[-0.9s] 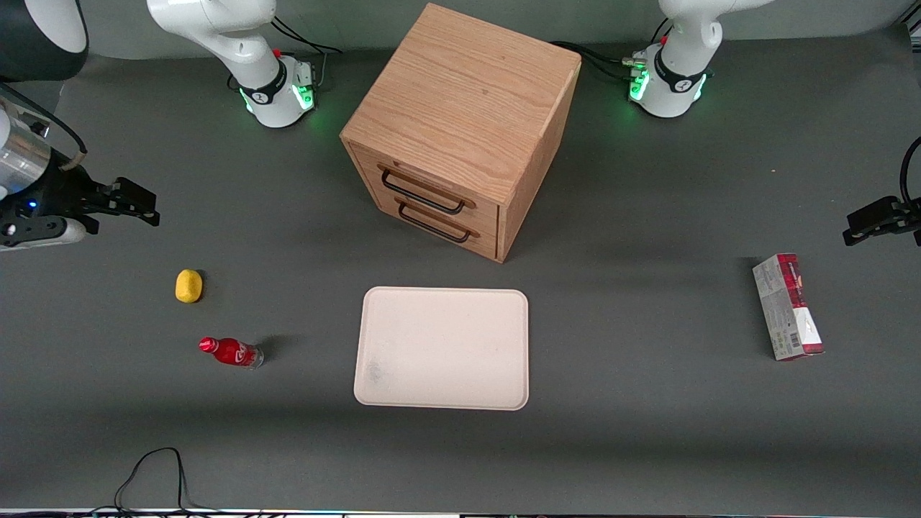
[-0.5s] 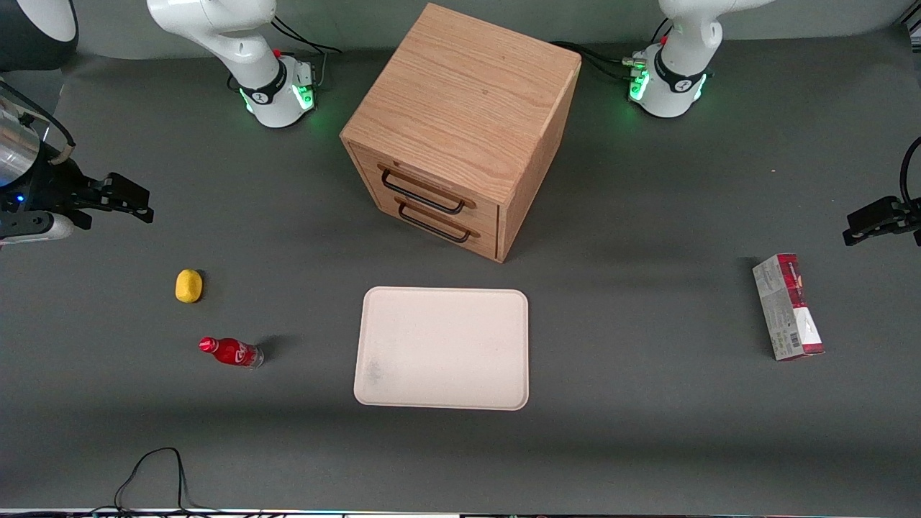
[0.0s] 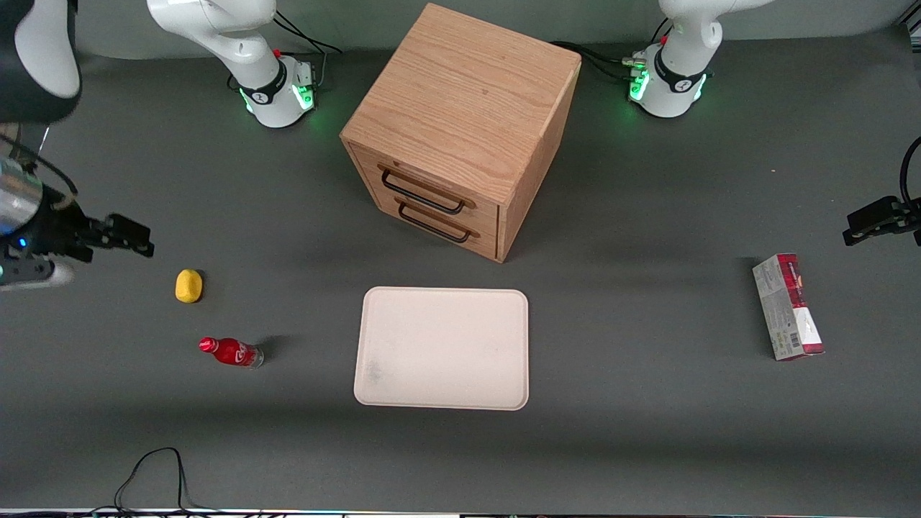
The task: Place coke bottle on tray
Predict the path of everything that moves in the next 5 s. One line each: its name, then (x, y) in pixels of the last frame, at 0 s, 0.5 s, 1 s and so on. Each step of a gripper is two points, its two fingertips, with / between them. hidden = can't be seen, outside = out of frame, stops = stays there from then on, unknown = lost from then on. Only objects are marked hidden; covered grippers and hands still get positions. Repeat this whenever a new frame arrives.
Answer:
red coke bottle: (235, 351) (235, 351) (235, 351) (235, 351) (233, 350) (220, 344) (201, 321) (280, 313) (361, 345) (377, 359) (379, 365)
gripper: (101, 269)/(156, 264) (159, 340)/(206, 336) (188, 349)/(231, 346) (197, 347)/(236, 344) (211, 348)/(227, 347) (204, 348)/(219, 347) (154, 309)/(172, 307) (246, 300)/(264, 296) (348, 337)/(365, 332) (366, 360)/(381, 355) (362, 365)/(385, 359)

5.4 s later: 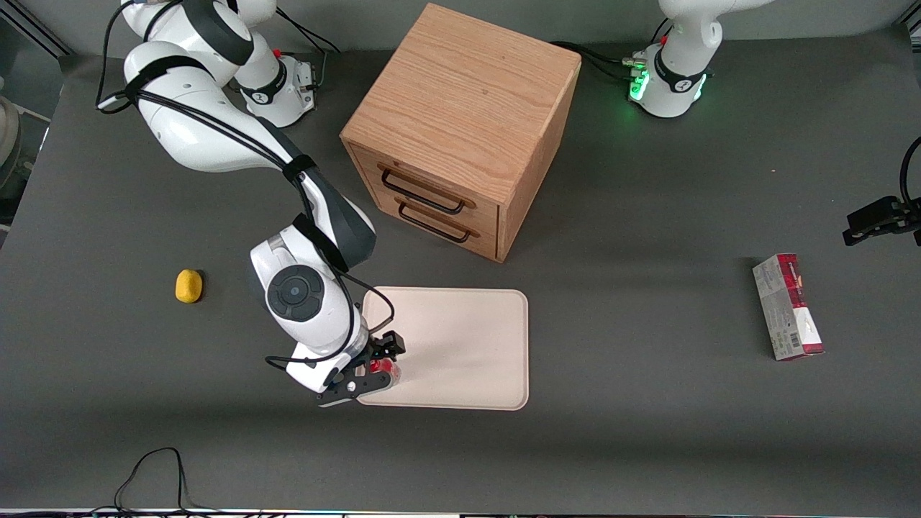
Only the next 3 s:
gripper: (349, 370)/(392, 358) (343, 373)/(389, 361) (336, 375)/(383, 364) (279, 369)/(328, 363) (211, 354)/(260, 355) (179, 311)/(227, 316) (102, 256)/(152, 258)

